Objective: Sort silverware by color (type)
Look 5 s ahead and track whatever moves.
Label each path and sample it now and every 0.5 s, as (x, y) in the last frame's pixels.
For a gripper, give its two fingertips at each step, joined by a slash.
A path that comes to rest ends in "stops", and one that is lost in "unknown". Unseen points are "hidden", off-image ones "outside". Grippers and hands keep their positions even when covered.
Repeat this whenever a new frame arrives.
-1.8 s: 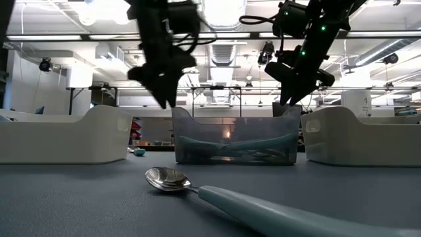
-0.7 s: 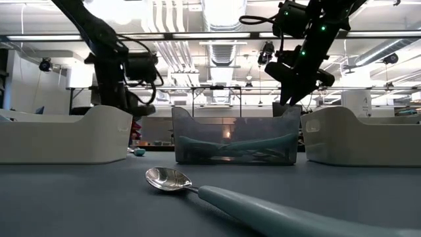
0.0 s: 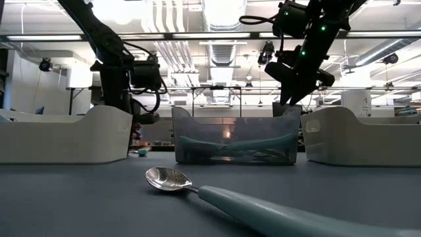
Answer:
black spoon: hidden hidden (168, 91) (191, 74) (212, 65) (218, 76) (220, 82) (221, 82) (221, 80) (222, 78) (222, 74)
robot's left gripper: (120, 158)/(121, 158) (119, 131)/(119, 131) (167, 93)/(167, 93) (191, 73)/(191, 73) (212, 66)/(212, 66) (218, 82)/(218, 82) (216, 85)/(216, 85) (217, 84)/(217, 84) (216, 85)/(216, 85) (215, 81)/(215, 81) (220, 76)/(220, 76)
robot's right gripper: (282, 105)/(290, 105) (282, 105)/(290, 105) (282, 105)/(290, 105) (283, 106)/(290, 105) (278, 103)/(285, 103) (254, 97)/(262, 101) (232, 75)/(238, 81) (224, 77)/(229, 84) (222, 75)/(227, 82) (221, 73)/(226, 80) (220, 71)/(224, 77)

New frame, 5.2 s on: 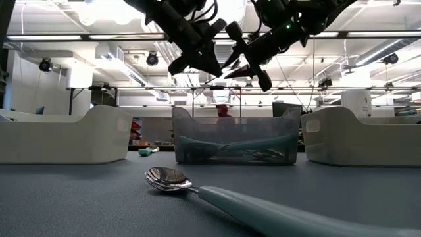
black spoon: (222, 72) (224, 73) (226, 74) (261, 71) (295, 68) (360, 82) hidden hidden hidden hidden hidden
robot's left gripper: (220, 75)/(220, 75) (220, 75)/(220, 75) (220, 75)/(220, 75) (207, 85)/(208, 85) (207, 84)/(207, 84) (195, 92)/(195, 92) (163, 104)/(163, 104) (145, 139)/(145, 139) (158, 137)/(158, 137) (171, 124)/(171, 124) (149, 128)/(149, 128)
robot's right gripper: (220, 71)/(224, 77) (220, 72)/(224, 78) (221, 74)/(221, 74) (226, 80)/(226, 80) (278, 68)/(278, 68) (349, 86)/(349, 86) (353, 104)/(353, 105) (352, 104)/(353, 106) (347, 103)/(348, 105) (344, 102)/(345, 105) (337, 101)/(338, 104)

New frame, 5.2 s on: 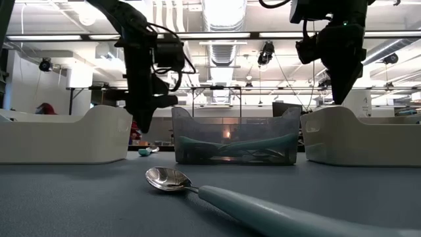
teal-handled utensil: (148, 151) (148, 151) (151, 151) (152, 152) (156, 134) (200, 84) (228, 67) (227, 105) (226, 141) stops
robot's left gripper: (145, 132)/(145, 132) (139, 142)/(146, 143) (147, 151)/(155, 152) (146, 158)/(150, 158) (157, 137)/(159, 137) (199, 89)/(201, 87) (226, 70)/(228, 67) (219, 99)/(223, 98) (218, 96)/(222, 94) (224, 103)/(223, 102) (232, 123)/(230, 123)
robot's right gripper: (336, 101)/(338, 104) (336, 101)/(338, 104) (333, 101)/(334, 103) (330, 100)/(331, 103) (329, 100)/(330, 103) (326, 99)/(327, 102) (322, 99)/(323, 101) (321, 98)/(322, 101) stops

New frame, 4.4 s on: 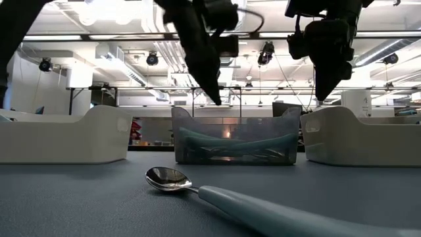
teal-handled spoon: hidden hidden hidden hidden hidden hidden (184, 150) (183, 150) (183, 148) (182, 146) (186, 135)
robot's left gripper: (218, 103)/(218, 102) (231, 116)/(230, 117) (237, 128)/(237, 129) (209, 153)/(208, 154) (188, 155)/(189, 155) (160, 154)/(161, 154) (170, 125)/(171, 124) (185, 130)/(185, 128) (186, 146)/(184, 145) (177, 158)/(177, 158) (179, 140)/(179, 139)

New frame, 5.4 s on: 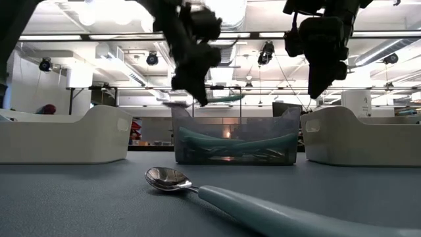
teal-handled spoon: (205, 101) (229, 92) (236, 144) stops
robot's left gripper: (203, 105)/(203, 105) (229, 95)/(231, 94) (227, 110)/(239, 102) (203, 92)/(209, 87) (182, 92)/(184, 89) (179, 90)/(183, 85) (184, 88)/(187, 83) (165, 94)/(168, 90) (150, 95)/(151, 94) stops
robot's right gripper: (311, 95)/(312, 98) (307, 94)/(309, 97) (307, 94)/(309, 97) (307, 94)/(309, 97) (288, 86)/(289, 89) (247, 55)/(249, 60) (337, 116)/(342, 116) (350, 144)/(356, 143) (347, 159)/(353, 158) (341, 147)/(347, 147) (344, 151)/(350, 151)

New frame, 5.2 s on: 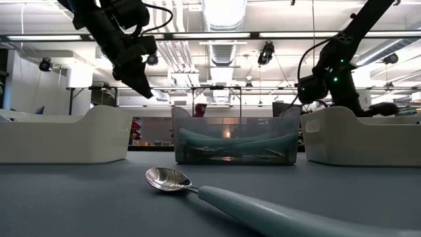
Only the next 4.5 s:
black utensil: hidden hidden hidden hidden hidden hidden (305, 80) (343, 91) hidden hidden
robot's left gripper: (150, 97)/(151, 97) (152, 96)/(153, 95) (150, 99)/(152, 98) (152, 98)/(153, 97) (151, 102)/(152, 100) (151, 103)/(152, 102) (161, 108)/(163, 106) (169, 101)/(173, 98) stops
robot's right gripper: (355, 151)/(362, 150) (356, 151)/(363, 150) (361, 162)/(368, 160) (357, 162)/(363, 160) (347, 154)/(347, 154) (327, 143)/(328, 143) (302, 96)/(302, 96) (362, 92)/(362, 93) (375, 111)/(375, 112) (362, 120)/(367, 122)

